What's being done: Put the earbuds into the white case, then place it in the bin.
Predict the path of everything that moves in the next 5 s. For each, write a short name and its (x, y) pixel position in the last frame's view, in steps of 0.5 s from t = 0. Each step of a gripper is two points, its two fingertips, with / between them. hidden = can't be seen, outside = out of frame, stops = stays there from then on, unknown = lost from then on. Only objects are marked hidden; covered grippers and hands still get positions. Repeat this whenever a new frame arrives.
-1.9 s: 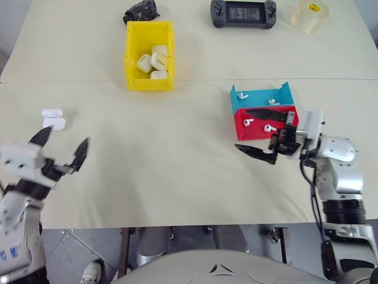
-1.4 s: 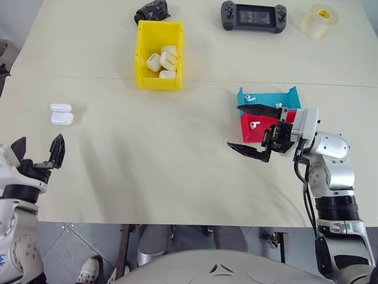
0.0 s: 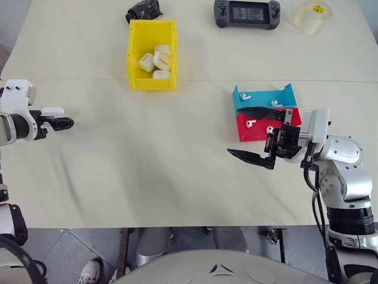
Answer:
white earbud charging case: (54, 118) (64, 113) (121, 128) (192, 137) (230, 138) (233, 142) (229, 141) stops
white earbud: (272, 130) (272, 130) (273, 131) (277, 132) stops
white earbud: (250, 123) (251, 123) (252, 123) (255, 124) stops
white earbud: (245, 96) (245, 96) (246, 97) (250, 98) stops
left gripper: (68, 120)/(74, 122) (72, 115)/(80, 117) (121, 120)/(133, 139) (192, 121)/(202, 153) (234, 121)/(240, 158) (240, 126)/(243, 163) (237, 125)/(240, 161) stops
right gripper: (237, 110)/(227, 150) (237, 110)/(228, 149) (257, 109)/(245, 145) (294, 115)/(278, 148) (316, 125)/(300, 156) (312, 126)/(297, 155) (299, 121)/(287, 150) (286, 117)/(278, 145) (280, 119)/(275, 143) (280, 124)/(276, 140) (277, 127)/(274, 137)

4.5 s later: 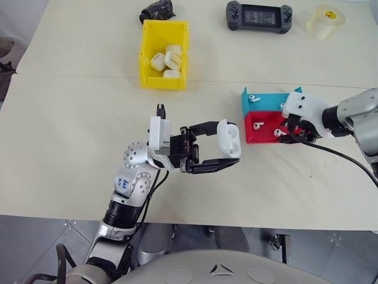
white earbud charging case: (229, 138) (228, 139) (221, 142) (217, 141) (218, 140) (219, 141) (219, 142) (219, 142) (219, 142) (216, 147) (217, 142)
white earbud: (279, 133) (278, 132) hidden (281, 138) (281, 138) (282, 138) (282, 138) (281, 137) (280, 137) (261, 133) (258, 109)
left gripper: (236, 124)/(240, 160) (235, 125)/(239, 160) (230, 128)/(231, 163) (227, 127)/(227, 163) (228, 126)/(228, 162) (229, 127)/(230, 163) (229, 128)/(229, 164) (229, 128)/(229, 163) (229, 128)/(229, 163) (227, 133)/(224, 169) (228, 130)/(225, 164)
right gripper: (280, 125)/(276, 140) (276, 127)/(274, 137) (275, 133)/(273, 140) (275, 125)/(272, 134) (276, 121)/(274, 139) (280, 123)/(280, 144) (278, 129)/(280, 143) (277, 132)/(278, 143) (276, 133)/(277, 141) (260, 126)/(257, 137) (258, 102)/(251, 114)

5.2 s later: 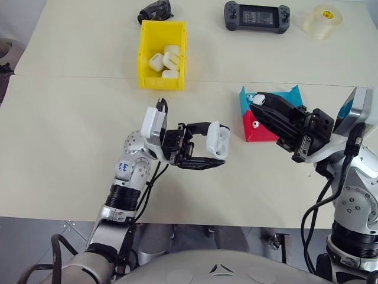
white earbud charging case: (218, 140) (220, 134) (220, 132) (221, 131) (222, 130) (223, 128) (225, 127) (223, 126) (220, 130) (218, 135) (217, 137)
white earbud: (258, 101) (233, 111) (233, 114) (232, 117) (231, 120) (233, 119) (235, 119) (233, 116) (229, 120) (226, 125) (226, 126)
left gripper: (229, 128)/(226, 162) (227, 121)/(227, 154) (228, 120)/(228, 153) (228, 120)/(229, 152) (229, 120)/(230, 151) (230, 118)/(231, 149) (231, 116)/(233, 148) (229, 115)/(232, 147) (226, 118)/(228, 151) (224, 123)/(225, 156) (224, 126)/(223, 158)
right gripper: (258, 93)/(250, 105) (232, 102)/(224, 115) (232, 106)/(225, 119) (231, 109)/(224, 121) (230, 112)/(224, 124) (232, 111)/(225, 123) (234, 111)/(227, 124) (233, 108)/(226, 121) (228, 113)/(222, 125) (225, 118)/(220, 130) (224, 118)/(219, 132)

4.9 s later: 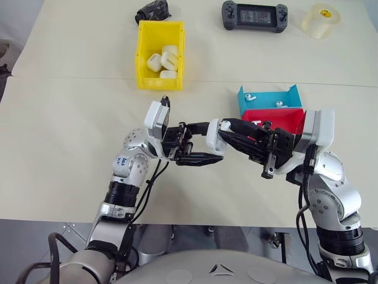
white earbud charging case: (217, 137) (218, 138) (217, 134) (209, 131) (208, 141) (207, 141) (208, 142) (210, 146) (210, 146) (210, 146) (205, 142)
white earbud: (224, 126) (234, 128) (294, 173) (308, 174) stops
white earbud: (255, 124) hidden (255, 124) (256, 124) (256, 124) (255, 124) (256, 123) (255, 123) (255, 125) (255, 131) (246, 101)
left gripper: (224, 125)/(223, 158) (226, 127)/(224, 159) (228, 123)/(225, 154) (219, 118)/(219, 153) (219, 128)/(218, 162) (217, 128)/(217, 162) (217, 129)/(218, 163) (221, 133)/(219, 168) (221, 133)/(219, 168) (221, 133)/(219, 168) (216, 129)/(214, 163)
right gripper: (223, 119)/(219, 131) (227, 114)/(221, 133) (240, 100)/(226, 134) (292, 111)/(276, 141) (261, 106)/(259, 138) (253, 115)/(258, 143) (251, 119)/(255, 138) (251, 120)/(255, 132) (252, 121)/(253, 130) (251, 127)/(252, 135) (245, 94)/(241, 105)

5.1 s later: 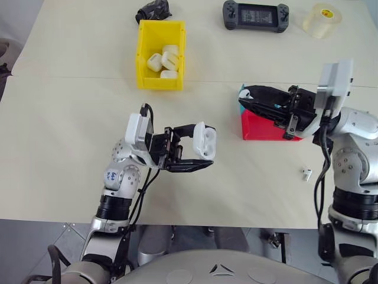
white earbud charging case: (204, 141) (205, 131) (205, 128) (206, 127) (206, 128) (210, 131) (221, 137) (221, 137) (215, 136) (215, 143) (215, 139)
white earbud: (245, 95) (239, 88) (225, 103) (218, 109) (215, 114) (217, 120) (230, 128) (233, 130) (226, 130) (221, 135) (220, 132)
left gripper: (215, 128)/(213, 162) (216, 119)/(215, 152) (215, 117)/(215, 149) (214, 117)/(216, 150) (214, 117)/(216, 150) (217, 120)/(219, 152) (227, 125)/(229, 159) (228, 125)/(229, 159) (223, 124)/(223, 157) (226, 131)/(221, 164) (226, 127)/(223, 161)
right gripper: (244, 87)/(239, 99) (240, 79)/(232, 91) (226, 94)/(219, 106) (219, 100)/(211, 112) (215, 106)/(209, 118) (217, 111)/(213, 124) (230, 120)/(225, 133) (233, 122)/(228, 135) (225, 123)/(221, 135) (225, 118)/(221, 151) (253, 107)/(245, 143)

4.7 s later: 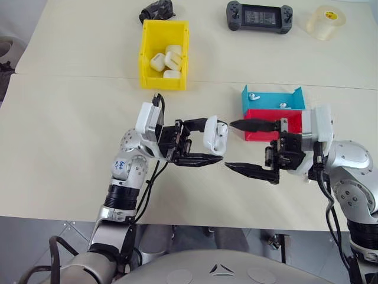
white earbud charging case: (216, 135) (214, 141) (216, 144) (217, 144) (218, 143) (218, 142) (217, 141) stops
white earbud: (309, 177) (307, 174) (308, 174) (308, 174) (307, 173) (305, 172) stops
white earbud: (221, 129) (219, 134) (220, 137) (222, 137) (223, 135) (222, 134) (221, 134) stops
left gripper: (227, 124)/(223, 157) (225, 129)/(223, 163) (225, 130)/(225, 165) (227, 130)/(228, 164) (227, 128)/(230, 163) (227, 127)/(229, 162) (226, 127)/(228, 161) stops
right gripper: (229, 124)/(224, 163) (269, 96)/(259, 129) (286, 79)/(274, 105) (286, 79)/(274, 103) (280, 83)/(269, 106) (260, 82)/(252, 106) (245, 89)/(242, 108) (241, 94)/(241, 108) (241, 97)/(241, 106) (244, 96)/(244, 105) (245, 97)/(245, 106)

